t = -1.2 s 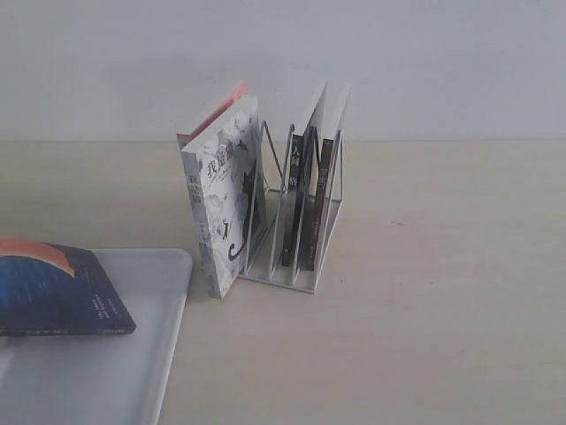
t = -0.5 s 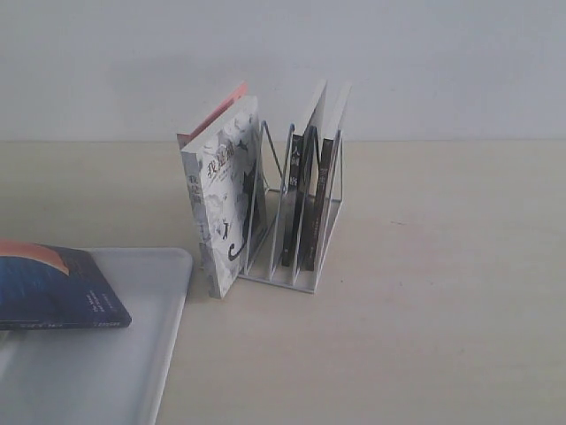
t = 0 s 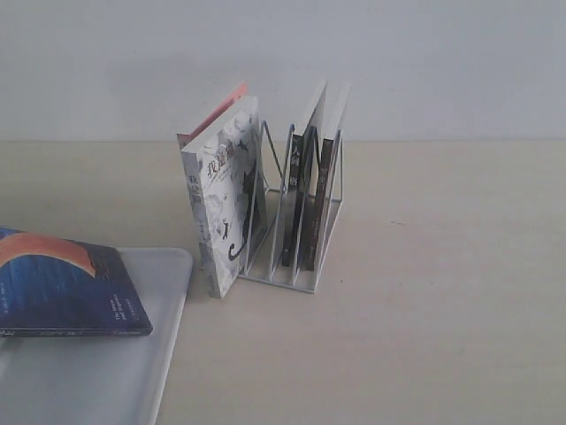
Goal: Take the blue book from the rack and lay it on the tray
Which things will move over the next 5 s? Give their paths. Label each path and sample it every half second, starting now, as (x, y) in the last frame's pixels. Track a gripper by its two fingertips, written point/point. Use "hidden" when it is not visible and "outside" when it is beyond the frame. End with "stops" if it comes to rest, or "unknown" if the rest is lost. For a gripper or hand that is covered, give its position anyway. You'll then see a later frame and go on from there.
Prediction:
blue book with orange crescent: (53, 286) (59, 293) (68, 294) (73, 300) (85, 307) (95, 315) (101, 325) (104, 335) (111, 349) stops
white plastic tray: (89, 338) (90, 338) (92, 338) (97, 337) (102, 336) stops
black robot gripper: outside outside outside (23, 299)/(15, 317) (57, 339)/(48, 355) (86, 376)/(75, 389) (100, 401)/(88, 414) (97, 411)/(88, 423) outside (129, 409)/(112, 423) (123, 397)/(110, 422)

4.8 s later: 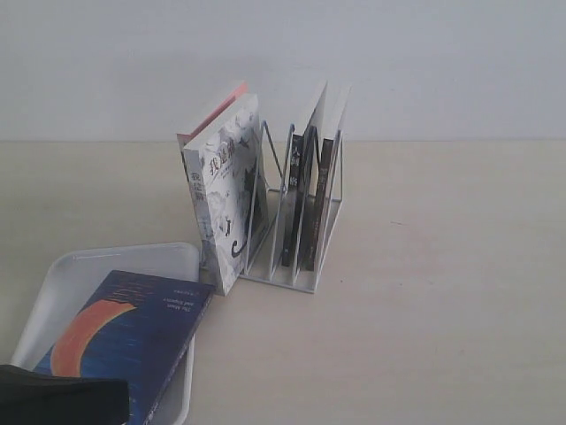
black robot gripper: (128, 398)/(115, 423) (113, 393)/(100, 421) outside outside outside outside outside outside outside outside outside

